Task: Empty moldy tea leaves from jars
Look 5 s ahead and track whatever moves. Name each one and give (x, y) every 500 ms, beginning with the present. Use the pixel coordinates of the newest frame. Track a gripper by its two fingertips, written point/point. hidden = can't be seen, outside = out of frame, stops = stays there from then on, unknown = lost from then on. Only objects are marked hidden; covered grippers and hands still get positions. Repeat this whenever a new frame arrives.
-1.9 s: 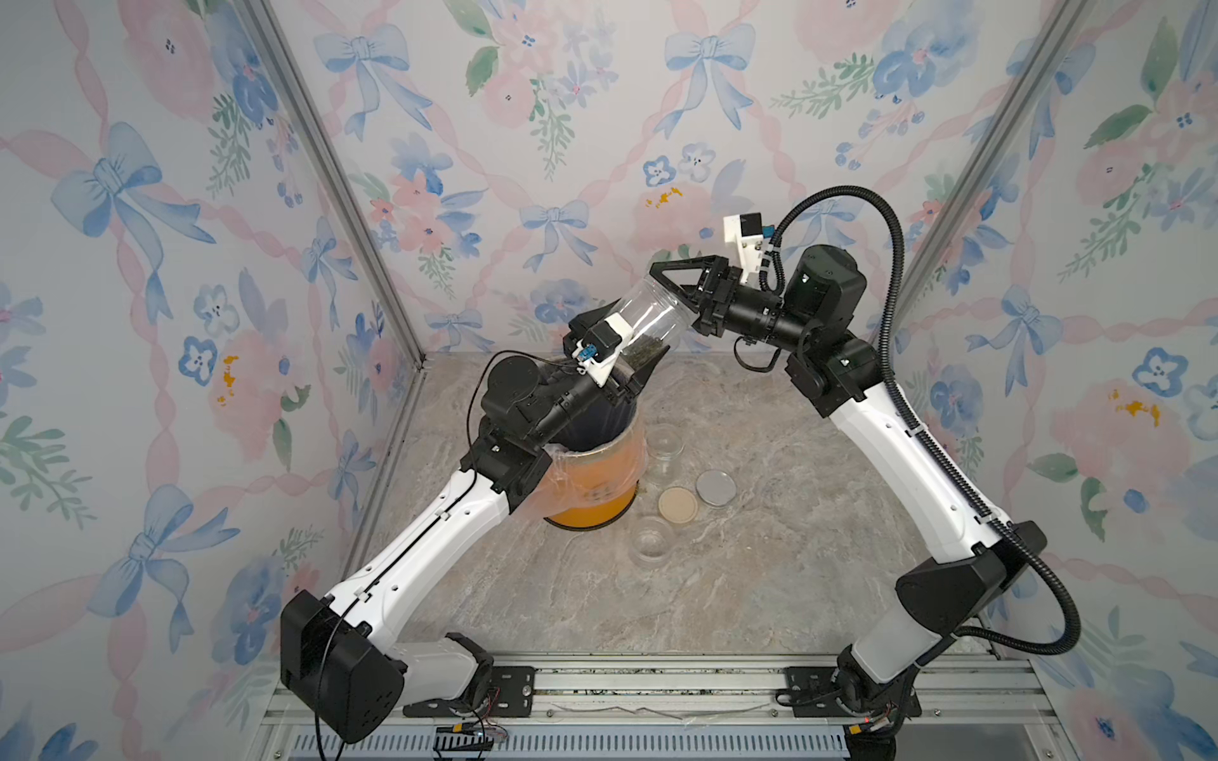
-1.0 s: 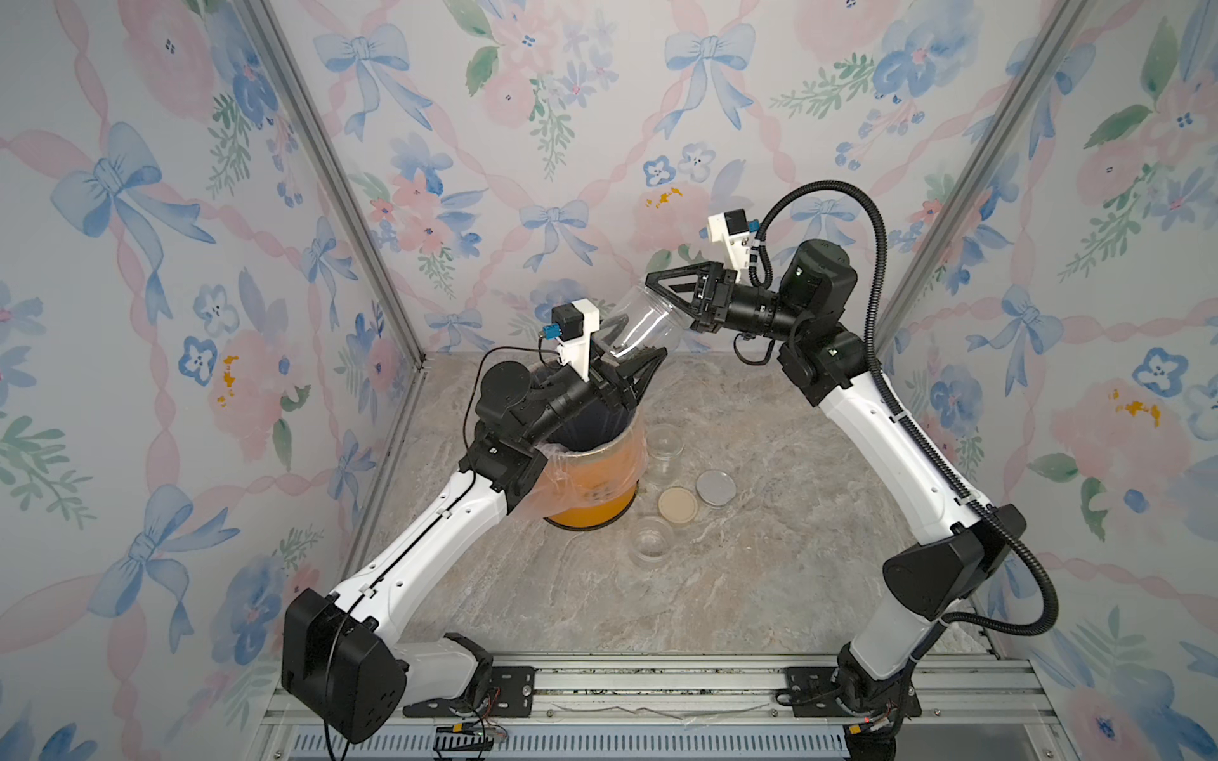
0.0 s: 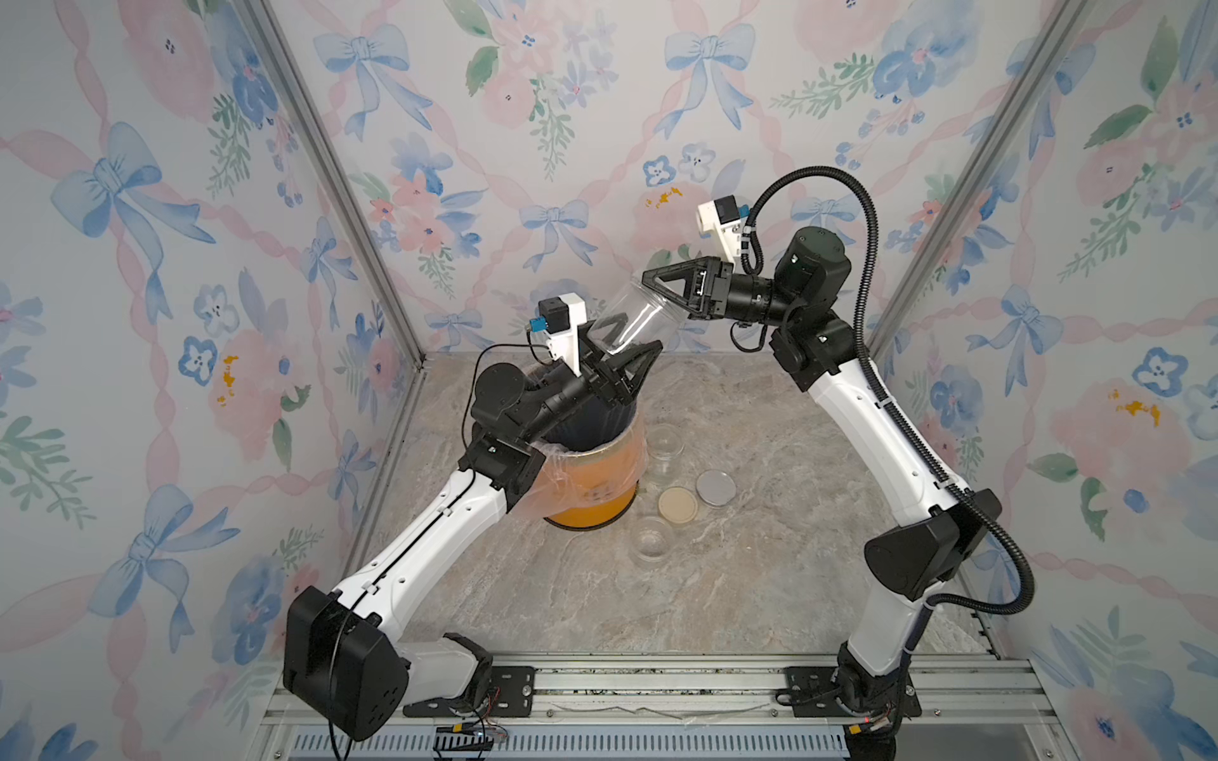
robot's right gripper: (648, 280)/(646, 283) (647, 281)/(646, 284) (650, 281)/(651, 287) (648, 285)/(651, 294) (665, 285)/(666, 290) (666, 288)/(666, 289) (661, 293)/(665, 296) stops

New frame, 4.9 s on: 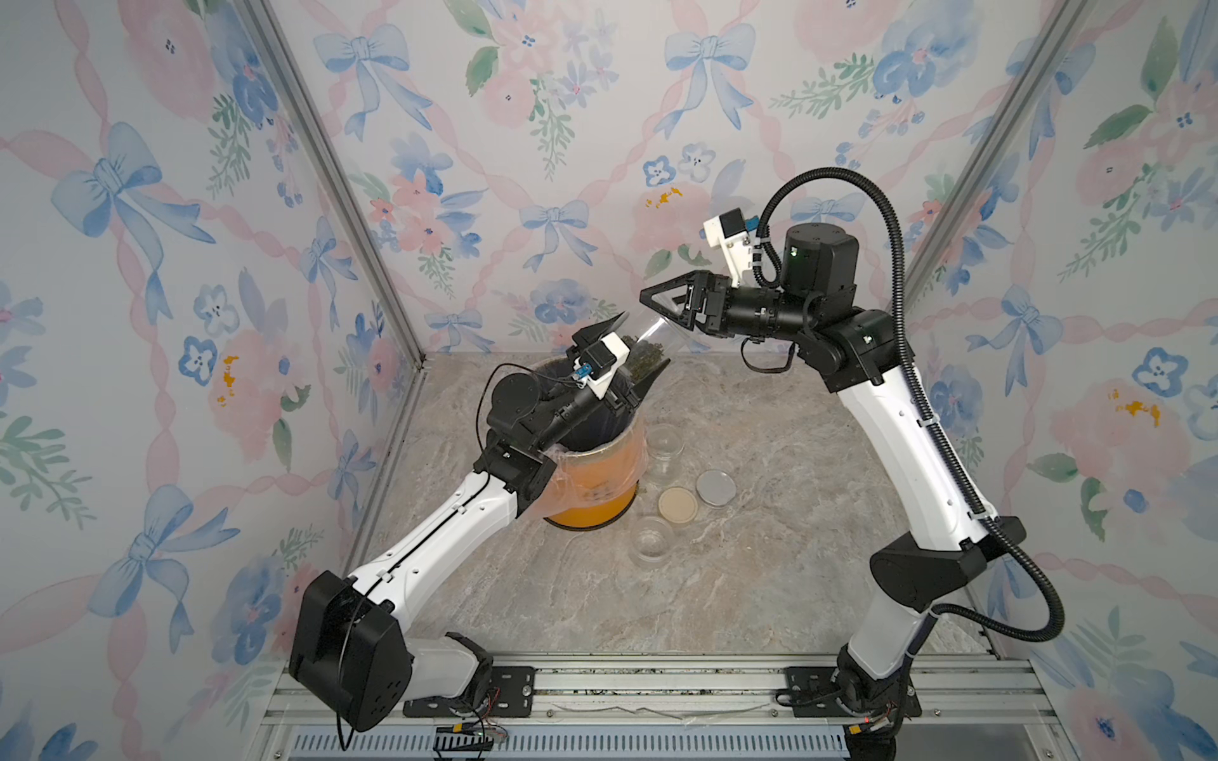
robot's left gripper: (630, 318)/(666, 359) (630, 318)/(666, 360) (626, 313)/(661, 356) (622, 307)/(652, 347) (627, 309)/(643, 343) (631, 302)/(635, 330) stops
robot's right gripper: (642, 297)/(665, 303) (642, 297)/(665, 304) (648, 293)/(670, 306) (660, 294)/(680, 314) (679, 277)/(693, 307) (677, 282)/(690, 317) (683, 270)/(689, 307) (672, 271)/(678, 308) (655, 274)/(663, 311) stops

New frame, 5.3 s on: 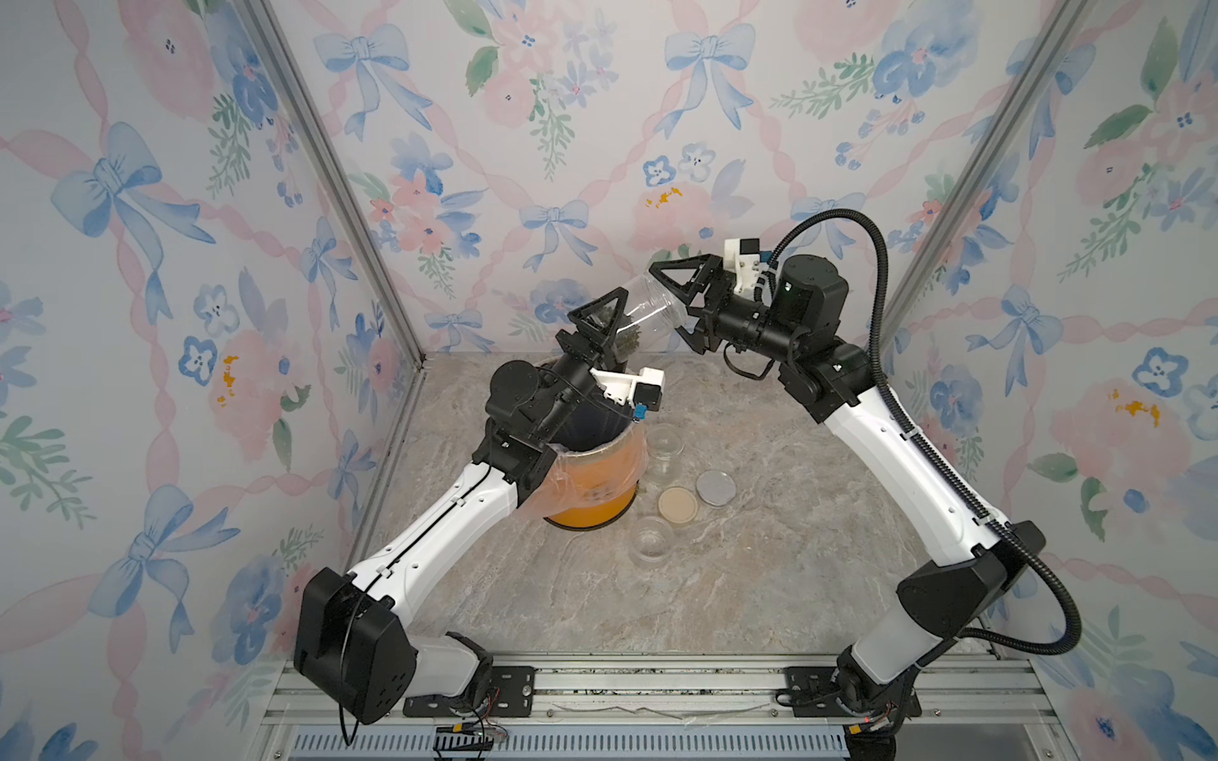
clear glass jar with tea leaves: (641, 314) (641, 314) (638, 319) (634, 324) (630, 328) (624, 329) (620, 328) (620, 331) (612, 337) (594, 351) (575, 375)
robot's left gripper: (624, 295)/(632, 324) (625, 295)/(632, 324) (623, 296)/(636, 328) (614, 302)/(641, 340) (612, 305)/(648, 346) (608, 307)/(646, 348) (616, 313)/(648, 349) (620, 322)/(648, 352) (614, 324)/(644, 356) (577, 333)/(617, 366) (555, 359)/(598, 386)
robot's right gripper: (654, 268)/(663, 305) (654, 272)/(663, 303) (652, 275)/(662, 303) (647, 279)/(659, 303) (644, 282)/(659, 301) (634, 284)/(650, 297) (635, 286)/(649, 291) (638, 288)/(650, 289) (645, 287)/(658, 288) (684, 324)/(705, 331) (727, 415)/(758, 420)

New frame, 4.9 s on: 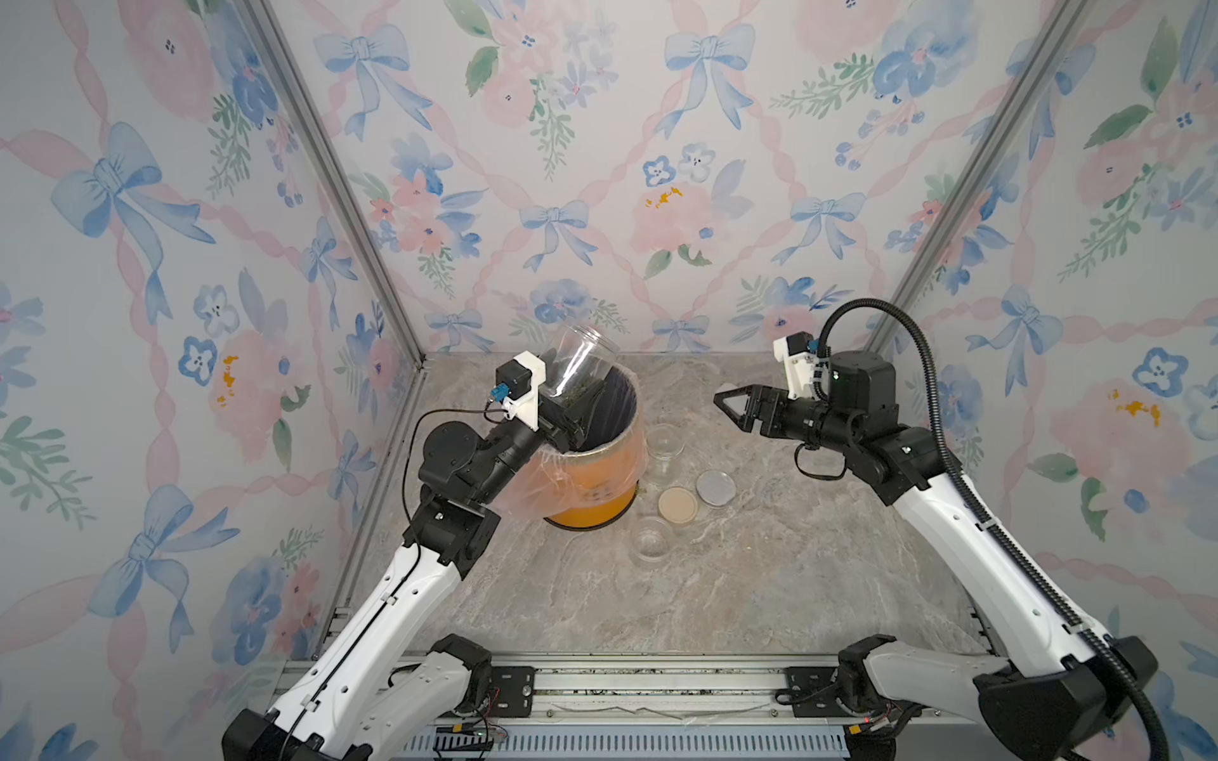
robot's right gripper: (720, 397)/(749, 400) (753, 469)/(788, 479) (766, 490)/(801, 507) (757, 489)/(793, 507) (752, 482)/(792, 502) (749, 441)/(785, 458) (708, 370)/(728, 376) (651, 357)/(654, 361) (624, 357)/(625, 350) (602, 362)/(606, 356) (583, 346)/(586, 342)

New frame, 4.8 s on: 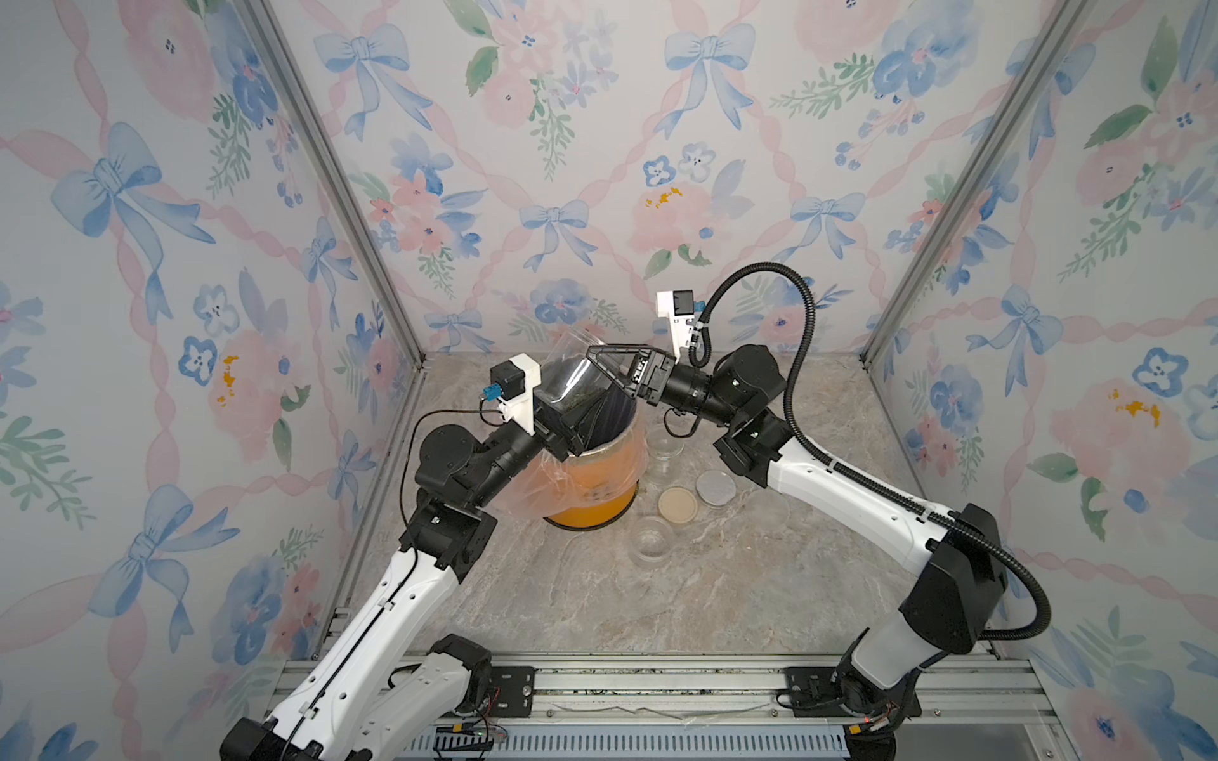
clear glass jar with tea leaves: (577, 379) (578, 379) (579, 380) (581, 382) (584, 370) (585, 350) (588, 352) (591, 352) stops
robot's left gripper: (565, 363)/(604, 392) (566, 364)/(604, 392) (567, 364)/(605, 393) (562, 367)/(609, 408) (563, 361)/(616, 406) (563, 336)/(623, 379) (563, 328)/(627, 378) (568, 327)/(631, 376) (570, 327)/(632, 376) stops
robot's right gripper: (592, 351)/(594, 346) (576, 344)/(578, 342) (576, 344)/(577, 342) (577, 346)/(578, 345) (588, 327)/(582, 335) (591, 307)/(583, 319) (588, 312)/(582, 327) stops

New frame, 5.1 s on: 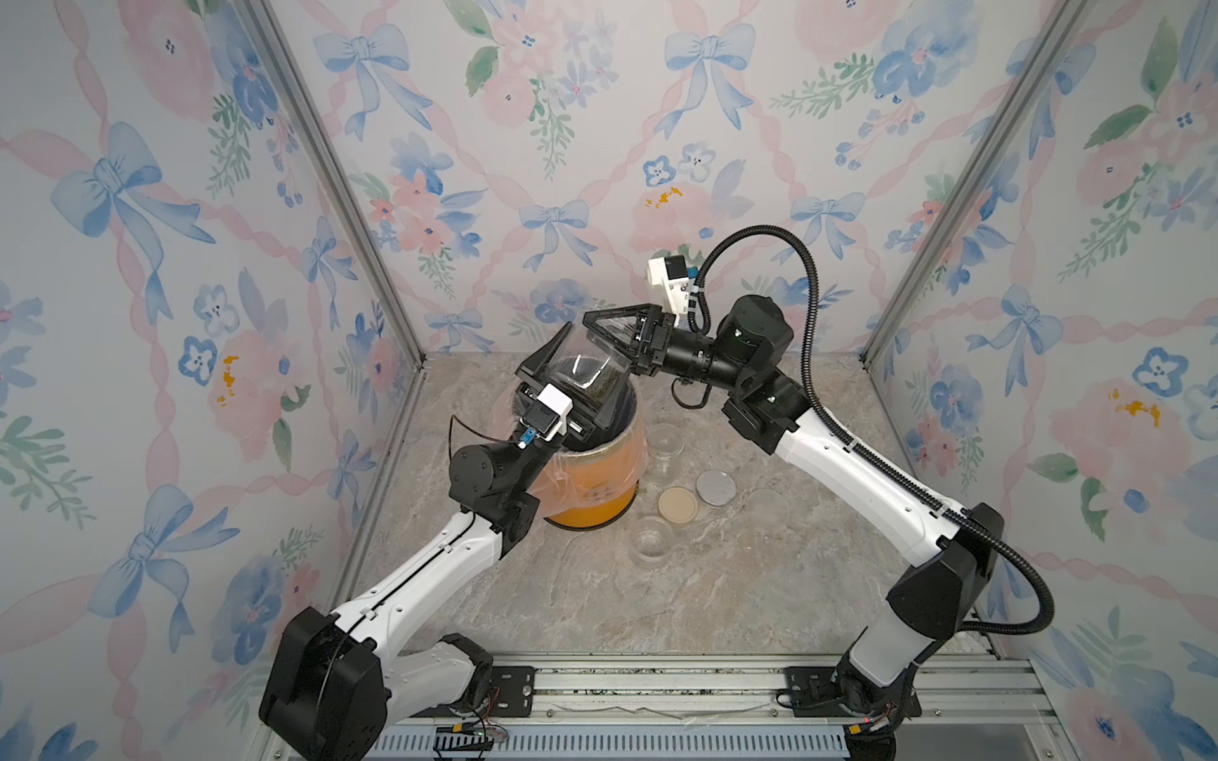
clear glass jar with tea leaves: (598, 356) (597, 356) (596, 358) (597, 361) (599, 361) (602, 360) (607, 362) (599, 368) (584, 380) (576, 403) (579, 407)
robot's left gripper: (578, 329)/(631, 370) (579, 329)/(632, 370) (580, 324)/(639, 372) (583, 326)/(638, 372) (586, 328)/(638, 372) (592, 331)/(641, 373) (595, 334)/(642, 377) (567, 336)/(616, 371) (556, 365)/(601, 393) (550, 397)/(592, 417) (553, 397)/(594, 414)
robot's right gripper: (588, 319)/(590, 330) (588, 319)/(591, 330) (589, 321)/(594, 330) (592, 321)/(596, 331) (592, 321)/(595, 330) (596, 320)/(597, 331) (608, 318)/(609, 328) (679, 322)/(680, 338) (693, 380)/(701, 392) (691, 418)/(705, 428) (690, 429)/(705, 439)

